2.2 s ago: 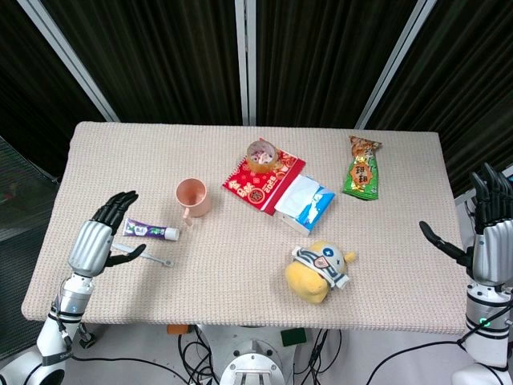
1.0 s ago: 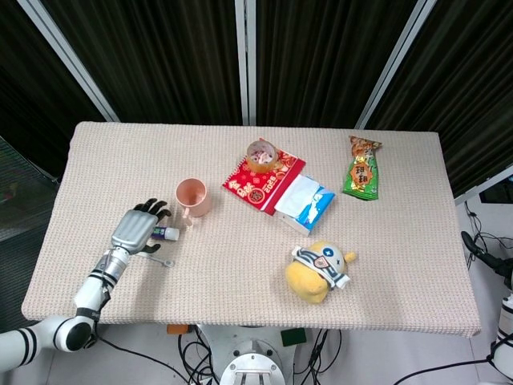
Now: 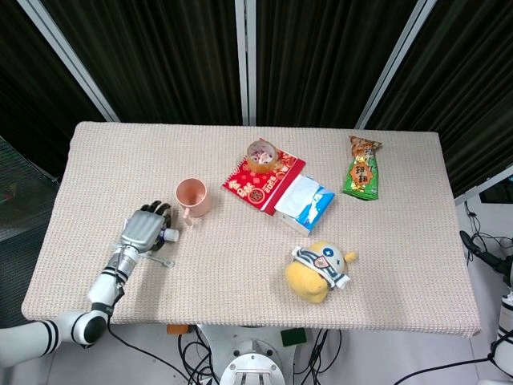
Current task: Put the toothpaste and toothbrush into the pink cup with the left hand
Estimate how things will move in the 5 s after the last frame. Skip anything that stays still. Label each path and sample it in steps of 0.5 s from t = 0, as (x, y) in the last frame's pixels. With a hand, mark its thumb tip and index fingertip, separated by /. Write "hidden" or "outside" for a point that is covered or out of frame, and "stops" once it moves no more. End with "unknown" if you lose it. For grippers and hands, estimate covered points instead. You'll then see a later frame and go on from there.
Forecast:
purple toothpaste tube: (150, 232) (145, 224) (127, 206) (131, 177) (187, 172) (192, 179) (182, 177) (180, 184) (186, 194) stops
left robot hand: (163, 241)/(169, 223) (155, 231)/(158, 215) (130, 210)/(125, 193) (128, 178)/(116, 161) (184, 172)/(176, 155) (188, 180)/(179, 162) (176, 180)/(167, 163) (175, 187)/(168, 170) (185, 197)/(181, 179) (187, 202)/(186, 183) (182, 198)/(179, 174)

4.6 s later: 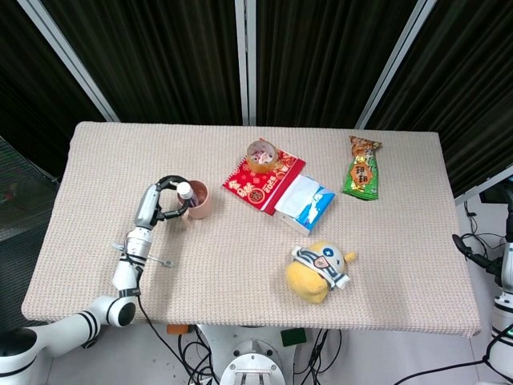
pale blue toothbrush: (143, 254) (143, 254) (143, 254) (143, 254) (143, 254) (143, 254) (143, 254) (140, 256) (130, 241) (116, 218) (133, 191)
left robot hand: (188, 202)/(187, 184) (180, 197)/(177, 171) (155, 197)/(149, 167) (129, 225)/(128, 199) (143, 260)/(151, 243) (145, 263)/(153, 248) (143, 262)/(149, 250) (142, 260)/(146, 251) (136, 244)/(137, 237) (122, 221)/(120, 214) (136, 194)/(136, 183)

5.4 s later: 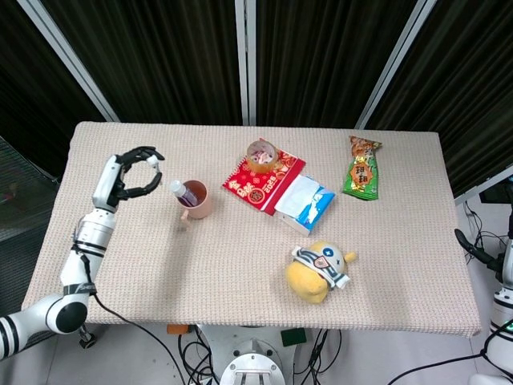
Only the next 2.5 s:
pale blue toothbrush: (157, 171) (184, 173) (193, 178) (194, 184) stops
left robot hand: (159, 173)/(163, 159) (187, 175)/(191, 160) (195, 179)/(200, 166) (196, 184)/(200, 171) (193, 190)/(198, 171) (161, 189)/(156, 155)

